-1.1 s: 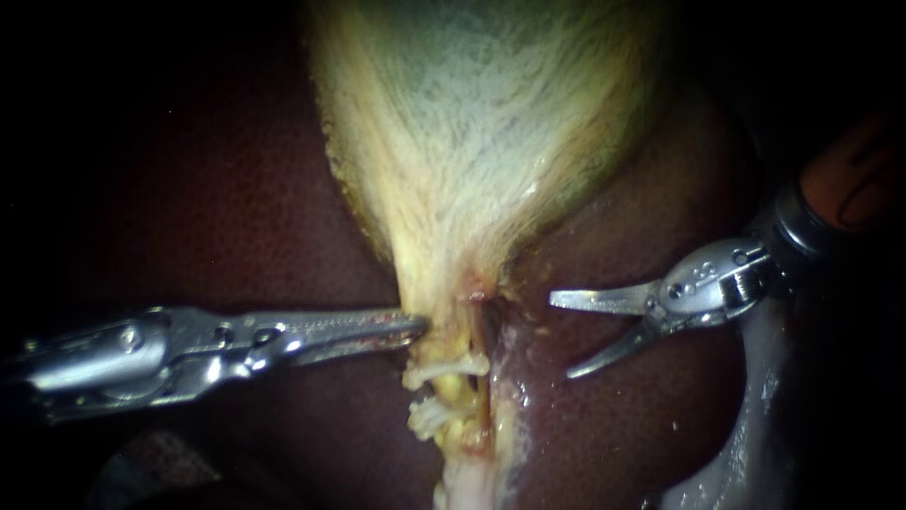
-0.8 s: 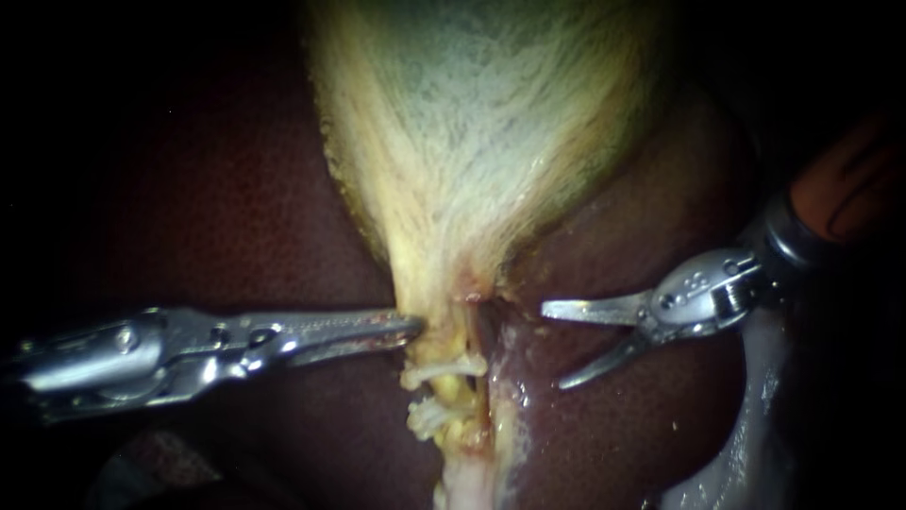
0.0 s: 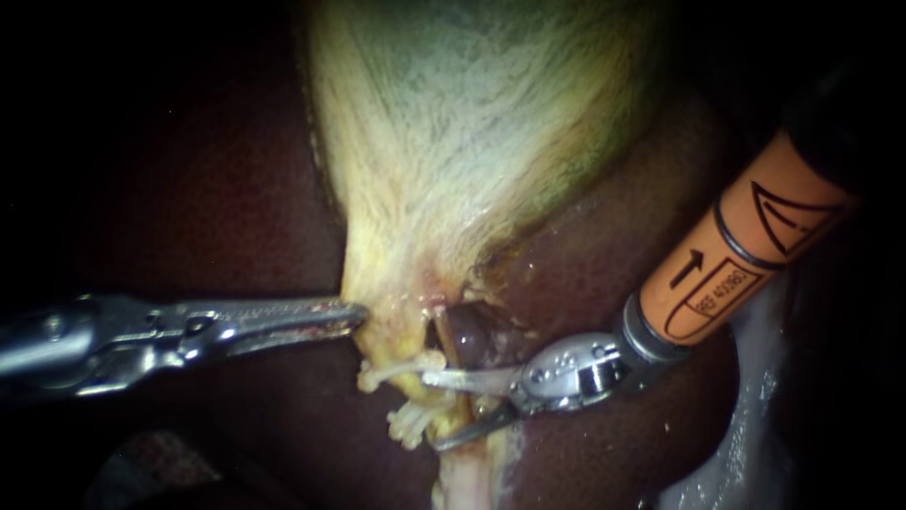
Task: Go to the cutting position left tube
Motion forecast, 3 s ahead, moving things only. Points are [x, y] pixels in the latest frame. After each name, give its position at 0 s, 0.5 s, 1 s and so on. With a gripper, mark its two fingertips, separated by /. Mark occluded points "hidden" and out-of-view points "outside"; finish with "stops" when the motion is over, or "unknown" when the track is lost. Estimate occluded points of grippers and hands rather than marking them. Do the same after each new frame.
left gripper: [368, 310]/[361, 323] [368, 319]/[361, 331] [375, 320]/[368, 333] [375, 311]/[368, 323] [375, 301]/[368, 313] stops
right gripper: [423, 378]/[435, 448] [416, 366]/[423, 435] [377, 381]/[372, 445] [376, 386]/[380, 450] [375, 391]/[387, 456] [374, 395]/[395, 462] [349, 393]/[369, 458]

